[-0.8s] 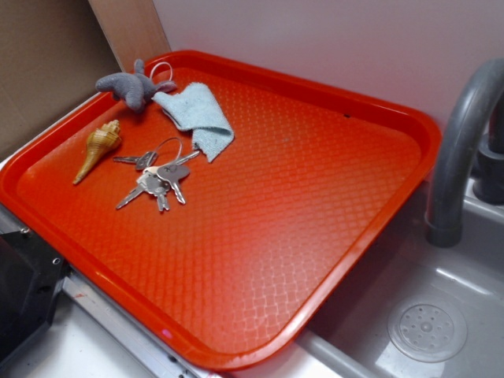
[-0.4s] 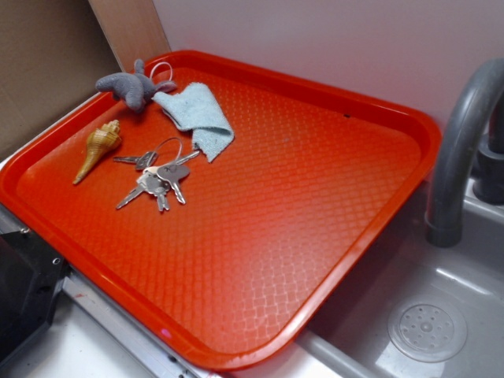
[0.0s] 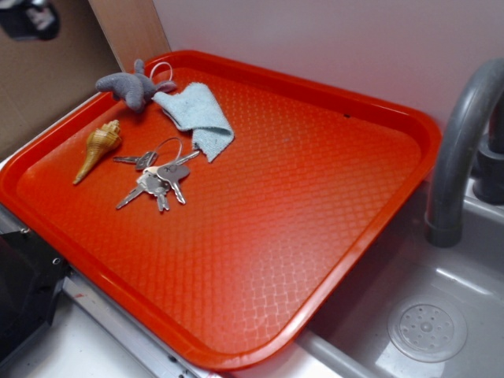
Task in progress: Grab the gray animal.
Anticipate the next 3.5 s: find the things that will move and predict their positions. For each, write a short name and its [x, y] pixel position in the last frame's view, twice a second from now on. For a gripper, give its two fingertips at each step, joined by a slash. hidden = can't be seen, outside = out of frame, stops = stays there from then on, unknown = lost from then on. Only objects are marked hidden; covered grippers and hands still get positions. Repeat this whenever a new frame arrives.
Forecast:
gray plush animal: [132, 87] [132, 87] [132, 87] [132, 87] [133, 88] [122, 84] [93, 35] [74, 5]
robot's right gripper: outside/[40, 20] [52, 54]/[108, 36] [84, 73]/[135, 56] [94, 82]/[142, 67] [107, 95]/[153, 82] [111, 98]/[146, 90] [83, 41]/[122, 38] outside

